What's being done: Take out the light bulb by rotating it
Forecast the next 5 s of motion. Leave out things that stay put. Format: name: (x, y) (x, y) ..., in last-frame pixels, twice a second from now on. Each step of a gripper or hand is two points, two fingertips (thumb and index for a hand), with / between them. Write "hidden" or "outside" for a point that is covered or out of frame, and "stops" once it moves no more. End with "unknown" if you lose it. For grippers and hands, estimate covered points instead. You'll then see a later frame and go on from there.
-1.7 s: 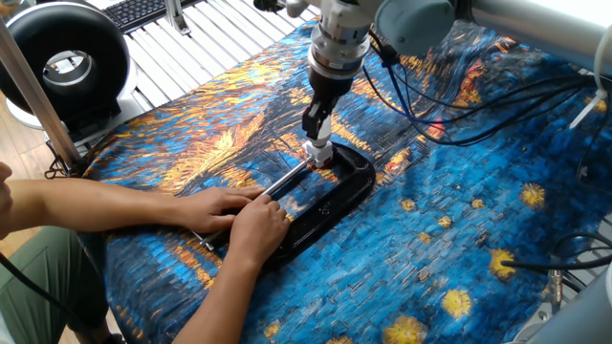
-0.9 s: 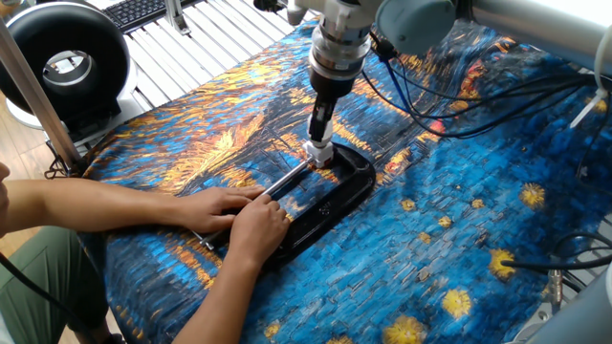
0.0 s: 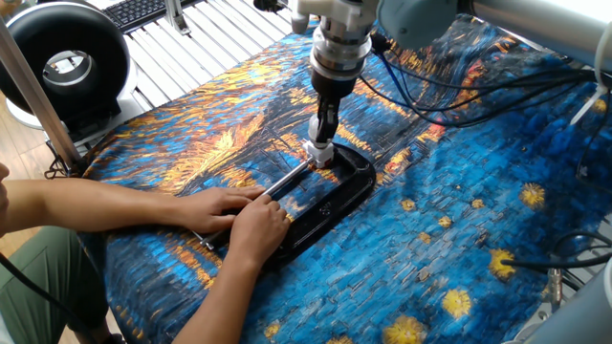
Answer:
gripper: (322, 133)/(322, 132) (322, 133)/(322, 132) (322, 132)/(322, 131) (320, 128)/(319, 128) (317, 125)/(317, 125) (320, 130)/(312, 116) (325, 133)/(310, 111) (329, 136)/(312, 111) (331, 140)/(321, 115) (330, 136)/(331, 113) (315, 141)/(327, 122)

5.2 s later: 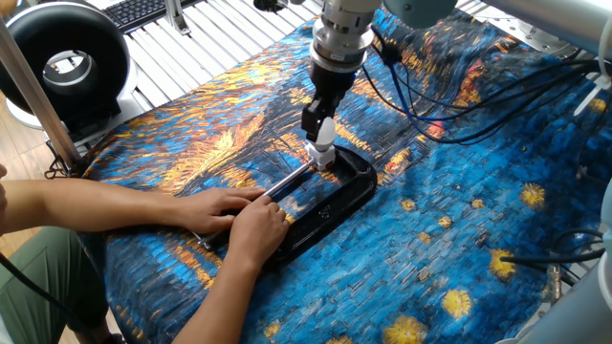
gripper: (311, 140)/(325, 123) (308, 137)/(322, 123) (311, 136)/(326, 124) (312, 138)/(329, 124) (317, 137)/(331, 124) (320, 134)/(326, 129) (322, 130)/(323, 128) (323, 127)/(323, 126) (321, 126)/(321, 126) (323, 129)/(315, 114) (332, 129)/(315, 104)

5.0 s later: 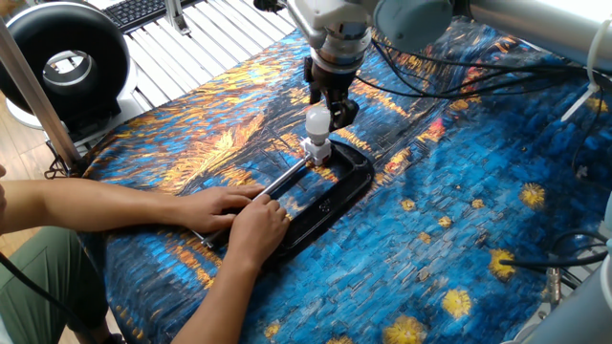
gripper: (332, 129)/(316, 104) (339, 136)/(333, 113) (333, 144)/(340, 124) (327, 143)/(338, 127) (325, 141)/(339, 127) (320, 142)/(335, 128) (317, 139)/(334, 125) (319, 139)/(336, 125) (313, 140)/(331, 127) (315, 139)/(332, 127) (319, 138)/(333, 127)

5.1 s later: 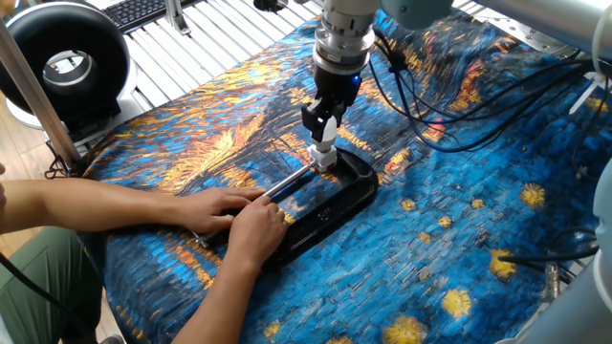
white light bulb: (325, 134) (322, 131) (318, 129) (315, 128) (311, 127) (310, 123) (312, 119) (314, 114) (316, 112) (312, 117) (303, 130)
white bulb socket: (322, 157) (319, 154) (316, 152) (314, 150) (312, 149) (309, 145) (309, 145) (309, 145) (312, 146) stops
gripper: (320, 137)/(331, 129) (318, 133)/(322, 130) (321, 127)/(321, 127) (319, 125)/(319, 125) (314, 122)/(314, 122) (312, 116)/(311, 116) (315, 113)/(314, 113) (320, 111)/(319, 111) (324, 111)/(324, 111) (318, 118)/(318, 117) (306, 131)/(306, 131)

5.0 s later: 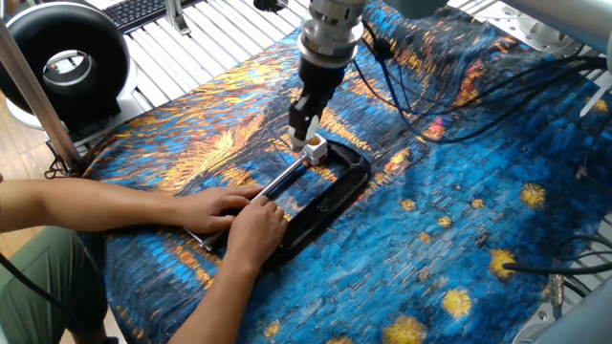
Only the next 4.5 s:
white light bulb: (303, 130) (291, 141) (296, 147) (306, 154) (322, 171) (325, 165) stops
hand on the right: (243, 212)/(264, 197) (243, 212)/(264, 197) (243, 212)/(264, 197) (243, 212)/(264, 197) (243, 212)/(264, 197) (243, 212)/(264, 197) (80, 194)/(85, 176) outside outside outside
gripper: (306, 131)/(306, 130) (295, 142)/(295, 142) (296, 148)/(296, 148) (300, 157)/(312, 150) (301, 164)/(321, 149) (303, 166)/(322, 150) (315, 155)/(327, 143) (325, 135)/(335, 126) (330, 122)/(338, 115) (338, 115)/(343, 111)

